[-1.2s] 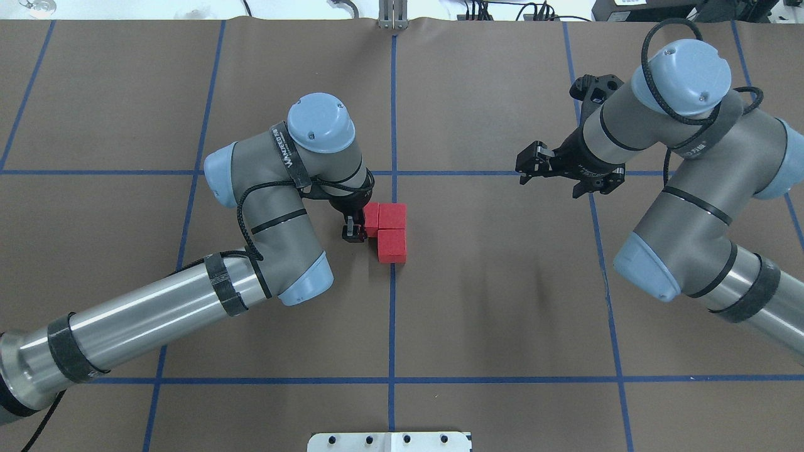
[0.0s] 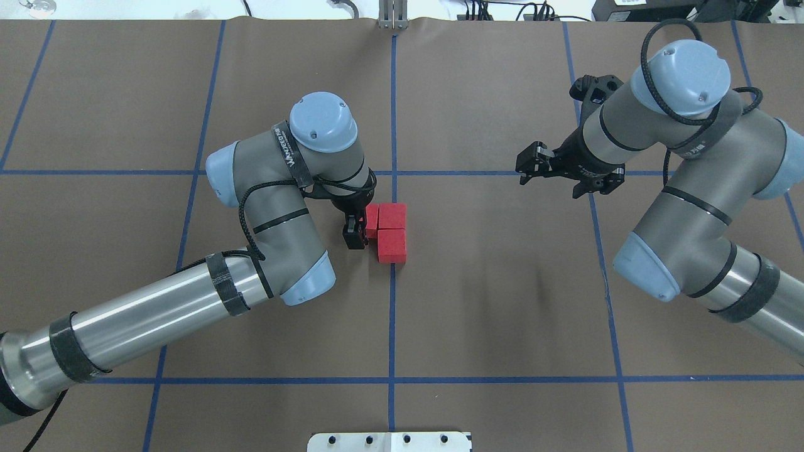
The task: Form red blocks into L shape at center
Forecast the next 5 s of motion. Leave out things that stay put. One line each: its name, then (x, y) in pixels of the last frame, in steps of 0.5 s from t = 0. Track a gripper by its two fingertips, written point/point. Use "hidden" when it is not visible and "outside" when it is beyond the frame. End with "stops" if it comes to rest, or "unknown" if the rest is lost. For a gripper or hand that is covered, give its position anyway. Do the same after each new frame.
robot's left gripper: (363, 242)/(367, 201) (361, 234)/(366, 192) (306, 246)/(316, 200) (158, 257)/(194, 212) outside/(23, 189) outside outside outside outside outside outside
robot's right gripper: (525, 181)/(573, 193) (525, 180)/(573, 192) (526, 179)/(575, 190) (543, 161)/(592, 173) (631, 134)/(681, 145) (774, 145)/outside outside stops

